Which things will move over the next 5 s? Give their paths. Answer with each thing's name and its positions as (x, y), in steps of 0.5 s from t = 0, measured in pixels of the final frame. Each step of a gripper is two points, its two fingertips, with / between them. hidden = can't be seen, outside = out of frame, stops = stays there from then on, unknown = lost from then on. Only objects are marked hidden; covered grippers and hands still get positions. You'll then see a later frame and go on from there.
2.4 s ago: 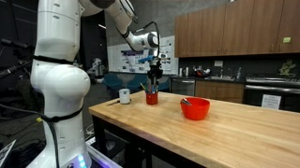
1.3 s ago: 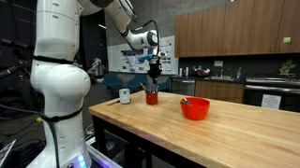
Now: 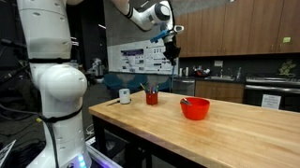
blue pen: (172, 77) (185, 78) (191, 86) (193, 93) (197, 99) (199, 102) stops
gripper: (173, 66)/(171, 67) (185, 66)/(184, 66) (192, 74)/(190, 75) (192, 82)/(191, 82) (193, 79)/(187, 81) (181, 75)/(172, 77) (172, 79)/(164, 79) (166, 82)/(159, 80) (161, 83)/(154, 82) (162, 84)/(154, 84) (161, 86)/(156, 87)

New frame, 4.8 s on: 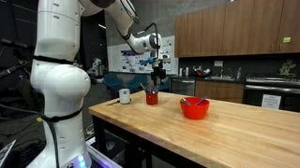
gripper: (162, 85)/(155, 86) (160, 87)/(157, 87) (158, 85)/(158, 85) (159, 84)/(158, 84) (160, 83)/(155, 83) (160, 81)/(153, 82) (160, 82)/(152, 83) (159, 82)/(153, 83) (157, 85)/(155, 85) (156, 83)/(156, 83) (158, 80)/(155, 81)

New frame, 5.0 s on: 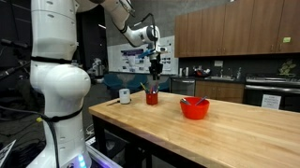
orange-capped marker: (154, 94) (154, 94) (154, 94) (155, 94) (155, 92) (156, 89) (156, 88) (156, 88) (160, 84) (166, 78) (174, 75)
gripper: (158, 80)/(155, 81) (159, 79)/(152, 80) (161, 82)/(154, 83) (161, 85)/(157, 85) (160, 85)/(159, 85) (160, 81)/(159, 81) (160, 81)/(159, 81) (160, 81)/(159, 81) (162, 78)/(161, 78) (166, 72)/(166, 72) (175, 65)/(174, 65)

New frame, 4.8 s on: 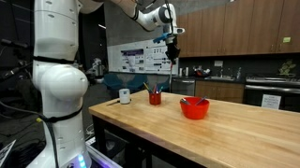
orange-capped marker: (171, 74) (180, 77) (190, 79) (194, 81) (195, 85) (195, 91) (196, 97) (196, 99) stops
gripper: (171, 67)/(171, 67) (180, 66)/(179, 66) (190, 70)/(189, 71) (197, 70)/(196, 70) (198, 75)/(197, 75) (198, 80)/(197, 80) (199, 86)/(198, 86) (202, 86)/(197, 87) stops

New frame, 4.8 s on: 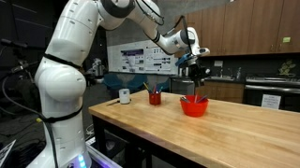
gripper: (202, 86)/(197, 87) (202, 86)/(197, 87) (202, 85)/(195, 87) (194, 84)/(185, 85) (181, 82)/(171, 82) (173, 86)/(164, 83) (168, 89)/(160, 86) (168, 91)/(160, 88) (170, 92)/(162, 88) stops

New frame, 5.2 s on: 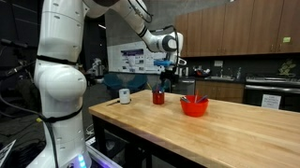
gray marker with dark cap: (157, 95) (157, 95) (157, 95) (157, 95) (157, 95) (157, 95) (158, 95) (159, 96) (163, 90) (168, 82) (176, 78)
gripper: (171, 90)/(162, 87) (170, 90)/(161, 87) (166, 90)/(157, 87) (161, 90)/(151, 87) (157, 92)/(148, 88) (158, 93)/(149, 89) (159, 93)/(150, 90) (156, 95)/(152, 94) (153, 93)/(152, 93) (155, 84)/(154, 83) (166, 78)/(164, 78)

